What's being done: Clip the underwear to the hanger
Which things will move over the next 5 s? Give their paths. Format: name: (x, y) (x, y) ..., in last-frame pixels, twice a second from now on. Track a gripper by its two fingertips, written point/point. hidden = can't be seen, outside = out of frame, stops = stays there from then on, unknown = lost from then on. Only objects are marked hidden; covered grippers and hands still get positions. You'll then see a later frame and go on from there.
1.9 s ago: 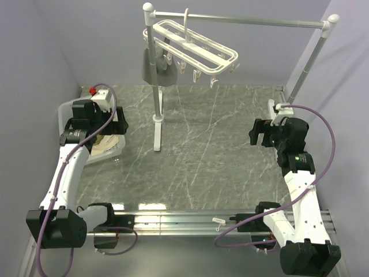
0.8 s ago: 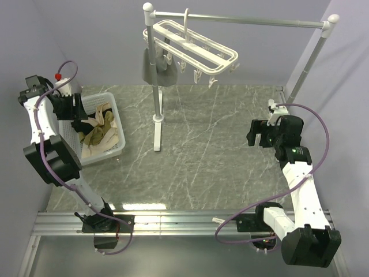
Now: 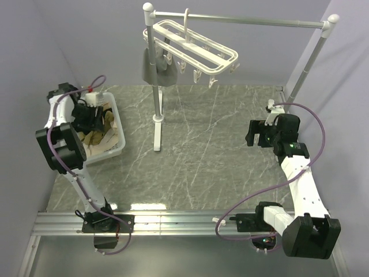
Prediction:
olive underwear with beige waistband: (99, 136) (101, 136) (106, 134) (114, 131) (125, 130) (154, 145) (145, 157) (181, 167) (185, 162) stops
robot's left gripper: (95, 130)/(104, 131) (109, 129)/(118, 131) (119, 129)/(119, 129) (114, 109)/(114, 109) (130, 104)/(130, 104) (141, 113)/(141, 113) (157, 146)/(157, 146) (205, 140)/(205, 140) (188, 130)/(197, 139) (169, 147)/(178, 153) (164, 148)/(174, 153)
robot's right gripper: (246, 137)/(265, 137) (246, 139)/(264, 138) (246, 139)/(264, 138) (245, 138)/(263, 138) (246, 132)/(266, 131) (248, 132)/(267, 130) (246, 133)/(266, 131) (251, 131)/(270, 132) (238, 138)/(251, 137) (204, 166)/(210, 162) (191, 181)/(201, 179)

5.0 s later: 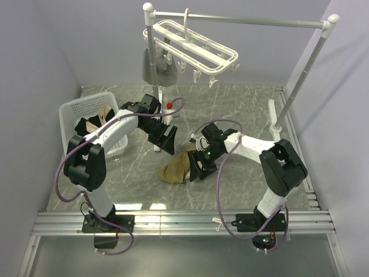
olive underwear with beige waistband: (184, 163) (192, 163) (197, 162) (197, 163) (197, 164) (198, 169) (201, 174) (209, 175) (209, 175) (209, 175) (206, 167)
robot's left gripper: (164, 148)/(174, 154) (166, 157)/(175, 164) (186, 168)/(191, 178) (201, 173)/(206, 185) (206, 177)/(206, 177) (178, 170)/(178, 170) (158, 182)/(159, 186) (192, 143)/(196, 149) (207, 147)/(212, 153) (207, 149)/(207, 149) (180, 144)/(180, 144)
robot's right gripper: (190, 180)/(200, 179) (201, 171)/(201, 171) (212, 167)/(212, 167) (214, 170)/(214, 170) (215, 169)/(215, 169) (224, 168)/(224, 168) (240, 167)/(240, 167) (244, 167)/(244, 167) (244, 167)/(244, 167) (244, 165)/(244, 165) (249, 157)/(249, 157)

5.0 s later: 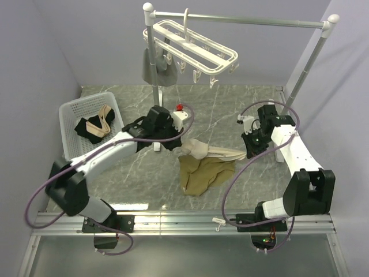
olive underwear with beige waistband: (206, 166) (202, 166) (203, 167) (202, 163) (200, 157) (198, 152) (197, 164) (198, 174) (199, 169) stops
robot's left gripper: (180, 144)/(180, 144) (181, 150)/(181, 150) (187, 143)/(189, 145) (179, 148)/(185, 159) (187, 163)/(187, 163) (173, 134)/(173, 134) (162, 152)/(162, 152) (176, 152)/(176, 152) (167, 137)/(174, 140) (182, 148)/(186, 151) (174, 134)/(180, 136)
robot's right gripper: (249, 157)/(249, 157) (241, 156)/(241, 156) (241, 161)/(241, 161) (241, 161)/(241, 161) (241, 162)/(241, 162) (245, 144)/(245, 144) (246, 160)/(246, 160) (236, 154)/(236, 154) (229, 145)/(236, 141) (220, 161)/(223, 160) (219, 166)/(226, 163)

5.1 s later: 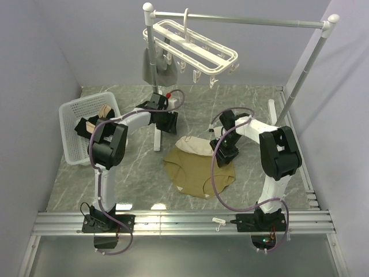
olive underwear with beige waistband: (200, 167) (201, 167) (201, 167) (199, 165) (194, 162) (191, 161) (192, 161) (195, 164) (191, 168) stops
robot's left gripper: (170, 132)/(176, 134) (177, 131)/(182, 135) (186, 135)/(189, 141) (183, 137)/(183, 137) (173, 131)/(173, 131) (166, 131)/(173, 135) (162, 159)/(165, 166) (169, 179)/(168, 184) (159, 174)/(159, 184) (164, 127)/(170, 143) (200, 95)/(206, 112)
robot's right gripper: (219, 166)/(227, 163) (222, 154)/(226, 151) (227, 153)/(233, 149) (229, 154)/(235, 151) (231, 153)/(234, 151) (222, 145)/(230, 144) (225, 162)/(230, 161) (232, 167)/(232, 167) (233, 174)/(234, 174) (232, 138)/(243, 133) (233, 107)/(248, 96)

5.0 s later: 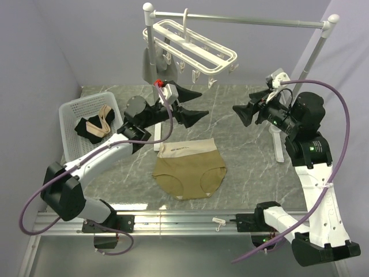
grey underwear: (160, 66) (160, 66) (159, 66) (160, 64) (162, 62) (165, 63) (169, 61) (168, 59) (168, 57) stops
robot's left gripper: (201, 94)/(208, 111) (211, 82)/(218, 94) (215, 86)/(217, 89) (213, 89)/(214, 92) (213, 91)/(214, 94) (214, 93)/(214, 96) (214, 91)/(214, 100) (179, 112)/(185, 124) (151, 152)/(168, 154) (151, 158)/(168, 159) (170, 152)/(185, 153)
robot's right gripper: (233, 106)/(249, 95) (230, 91)/(244, 77) (221, 91)/(231, 77) (213, 89)/(219, 76) (206, 93)/(210, 81) (207, 86)/(207, 85) stops

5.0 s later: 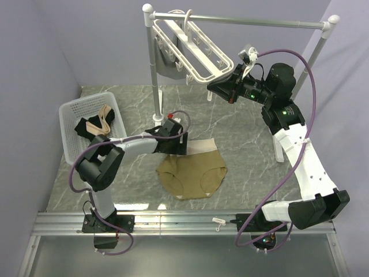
olive underwear with beige waistband: (192, 169) (194, 169) (194, 169) (193, 161) (190, 138) (195, 137) (199, 133) (202, 129) stops
robot's left gripper: (170, 152)/(185, 153) (176, 149)/(184, 150) (180, 145)/(180, 145) (187, 136)/(187, 136) (195, 118)/(195, 118) (199, 111)/(199, 111) (203, 106)/(203, 106) (206, 105)/(206, 105) (207, 103)/(207, 103) stops

